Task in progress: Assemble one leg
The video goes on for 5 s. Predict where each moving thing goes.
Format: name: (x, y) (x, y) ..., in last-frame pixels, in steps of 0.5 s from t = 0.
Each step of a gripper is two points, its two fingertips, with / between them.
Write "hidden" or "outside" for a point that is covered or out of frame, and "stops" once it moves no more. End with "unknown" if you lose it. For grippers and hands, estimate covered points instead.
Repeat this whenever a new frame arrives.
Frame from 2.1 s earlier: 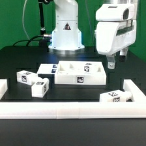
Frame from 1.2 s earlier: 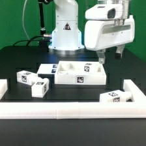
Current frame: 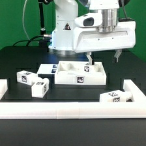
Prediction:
white square tabletop: (81, 73) (81, 73) (81, 73) (81, 75) (81, 76) (83, 80) (83, 81) (86, 87) (91, 91) (95, 92) (95, 92)
white table leg with tags: (85, 68) (85, 68) (85, 68) (82, 72) (80, 73) (81, 78) (82, 79) (84, 84) (89, 88) (93, 89) (94, 89)
white table leg with tags: (115, 98) (115, 98) (115, 98) (115, 98) (115, 98) (115, 98) (115, 98) (116, 99) (119, 102) (120, 104) (120, 104)
gripper: (94, 64)/(113, 62) (93, 70)/(112, 68) (97, 74)/(108, 74) (102, 72)/(104, 72) (102, 73)/(104, 73) (105, 77)/(107, 77) (107, 79)/(109, 79) (109, 85)/(111, 84) (114, 88)/(116, 88) (120, 89)/(122, 88) (109, 71)/(124, 69)

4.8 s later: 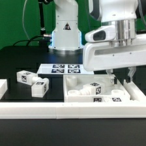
gripper: (116, 81)/(125, 80) (89, 64)/(111, 62) (53, 64)/(76, 62) (52, 65)/(75, 63) (29, 69)/(53, 68) (35, 70)/(59, 68) (29, 72)/(53, 71) (28, 75)/(52, 74) (30, 77)/(53, 75) (22, 80)/(46, 76) (19, 81)/(43, 82)

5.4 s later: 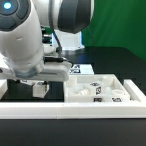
white table leg with tags: (41, 88) (41, 88) (41, 88) (41, 88) (41, 88) (41, 88) (46, 75) (49, 69) (59, 69) (77, 66) (93, 65)
white table leg with tags: (29, 78) (29, 78) (29, 78) hidden hidden hidden (23, 77) stops
gripper: (20, 81)/(44, 82) (19, 78)/(42, 79) (27, 80)/(51, 80) (26, 84)/(50, 84) (29, 86)/(52, 85) (33, 87)/(50, 86) (42, 75)/(52, 74) (45, 68)/(56, 68) (57, 64)/(68, 65) (63, 67)/(75, 67) (90, 66)/(102, 66)

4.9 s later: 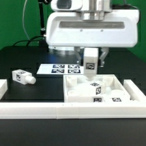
white table leg with tags: (91, 64) (104, 66) (115, 68) (120, 70) (120, 73) (121, 76) (120, 78) stops
gripper: (86, 66)/(98, 66) (92, 67)/(104, 67) (105, 68)/(117, 68) (112, 71)/(124, 71) (115, 73)/(126, 73) (114, 76)/(125, 76) (113, 79)/(124, 79) (113, 79)/(124, 79) (109, 63)/(134, 63) (108, 67)/(132, 66) (106, 68)/(130, 67)

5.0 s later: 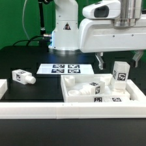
white square tabletop: (94, 91) (94, 92) (93, 92) (93, 92) (96, 92) (98, 91) stops
white table leg with tags: (120, 79) (120, 79) (120, 79) (120, 79) (120, 79) (123, 79) (125, 79) (125, 79) (125, 79) (124, 79) (123, 80)
white table leg with tags: (93, 88) (93, 88) (93, 88) (93, 89) (95, 88) (97, 88) stops
gripper: (106, 68)/(130, 67) (113, 68)/(127, 67) (114, 68)/(126, 67) (116, 67)/(127, 69) (117, 67)/(126, 69) (119, 68)/(125, 70) (113, 67)/(133, 70) (109, 67)/(136, 69) (111, 69)/(135, 69) (117, 69)/(128, 69) (118, 68)/(130, 69)

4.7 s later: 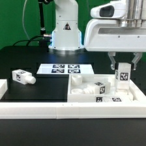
white table leg with tags: (123, 79) (123, 80) (125, 80) (126, 80) (127, 80) (127, 80) (127, 80) (127, 80) stops
gripper: (118, 69)/(129, 69) (119, 68)/(130, 69) (121, 68)/(130, 70) (117, 67)/(136, 71) (114, 67)/(140, 70) (115, 68)/(140, 69) (117, 70)/(136, 69) (122, 70)/(131, 69) (122, 70)/(132, 70) (122, 70)/(133, 71) (122, 69)/(133, 71)

